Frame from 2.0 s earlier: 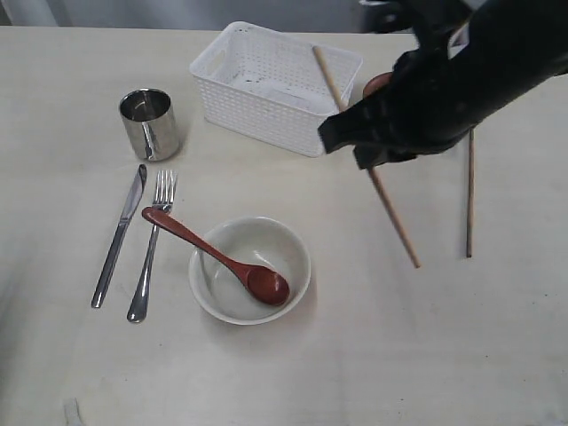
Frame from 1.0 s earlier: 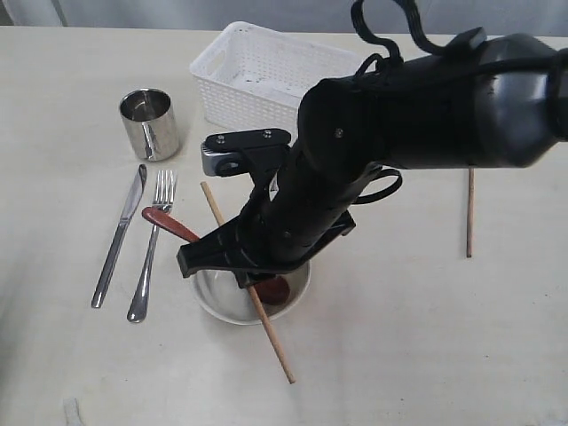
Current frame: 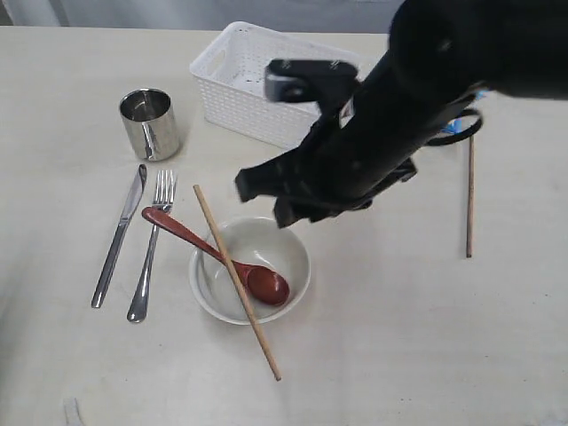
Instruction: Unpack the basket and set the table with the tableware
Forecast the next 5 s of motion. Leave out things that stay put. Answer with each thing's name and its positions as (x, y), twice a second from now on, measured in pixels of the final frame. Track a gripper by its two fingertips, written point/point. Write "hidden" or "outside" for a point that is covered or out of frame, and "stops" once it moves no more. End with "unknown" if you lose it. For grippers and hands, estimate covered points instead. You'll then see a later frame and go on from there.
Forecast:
brown wooden chopstick: (470, 191) (470, 191) (470, 191) (471, 191) (483, 189) (528, 169) (451, 180) (294, 247) (269, 258) (255, 262) (255, 262)
robot's right gripper: (283, 213)/(315, 209) (472, 166)/(508, 165) (458, 198)/(489, 201) (454, 207)/(481, 211) (474, 207)/(478, 208) (545, 182)/(551, 183) (408, 168)/(413, 168) (301, 263)/(306, 261) (276, 275)/(280, 274) (262, 277)/(267, 275) (261, 275)/(265, 274)

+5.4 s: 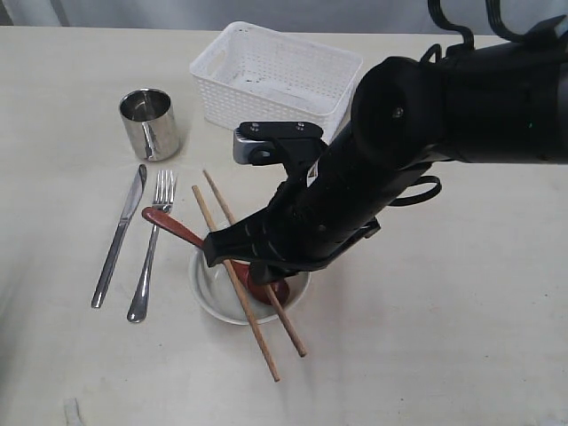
brown wooden chopstick: (255, 263) (255, 268) (255, 268) (255, 268) (248, 273) (241, 277) stops
white plastic basket: (276, 89) (276, 89) (276, 89) (276, 89) (276, 89) (276, 89) (276, 89) (277, 84) (284, 63) (290, 41) (373, 50)
robot's right gripper: (257, 276)/(269, 273) (245, 278)/(275, 272) (267, 261)/(272, 260) (277, 264)/(277, 264) (271, 289)/(271, 289) (267, 292)/(267, 292) (318, 185)/(318, 185) (385, 94)/(397, 90) (266, 106)/(289, 79) (295, 115)/(296, 114) (401, 5)/(402, 4)

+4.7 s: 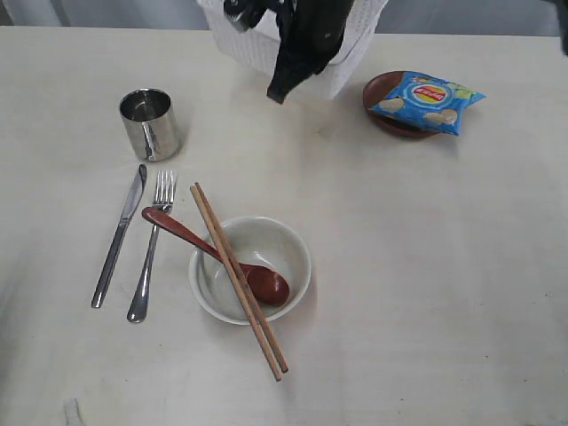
white plastic basket: (293, 32) (427, 62) (561, 92) (494, 95) (427, 97) (373, 100) (417, 98) (432, 99) (419, 97) (409, 104) (407, 110)
small brown plate: (408, 105) (408, 105) (408, 105) (359, 110) (310, 116) (268, 121) stops
blue bag of chips: (426, 102) (426, 102) (426, 102) (366, 107) (306, 113) (255, 118) stops
robot's right gripper: (304, 68)/(305, 67) (493, 24)/(494, 24) (531, 113)/(532, 113) (461, 117)/(462, 116) (394, 121)/(395, 121) (334, 136)/(335, 135) (370, 128)/(371, 128) (379, 129)/(380, 129) (359, 125)/(360, 125) (347, 126)/(349, 127) (339, 130)/(361, 136)

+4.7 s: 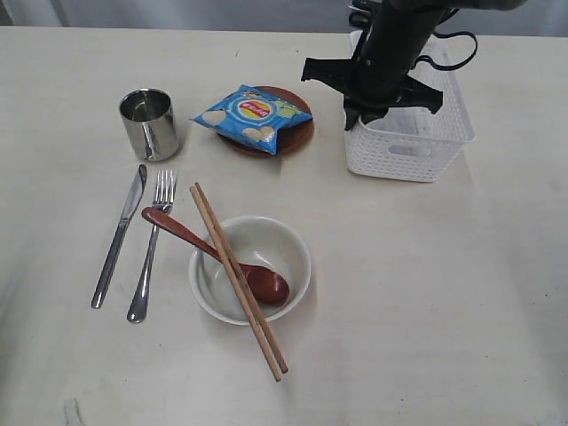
robot's right gripper: (349, 128)/(350, 129) (330, 130)/(372, 141) (352, 61)/(397, 67) (398, 49)/(399, 48) outside outside outside outside outside outside outside

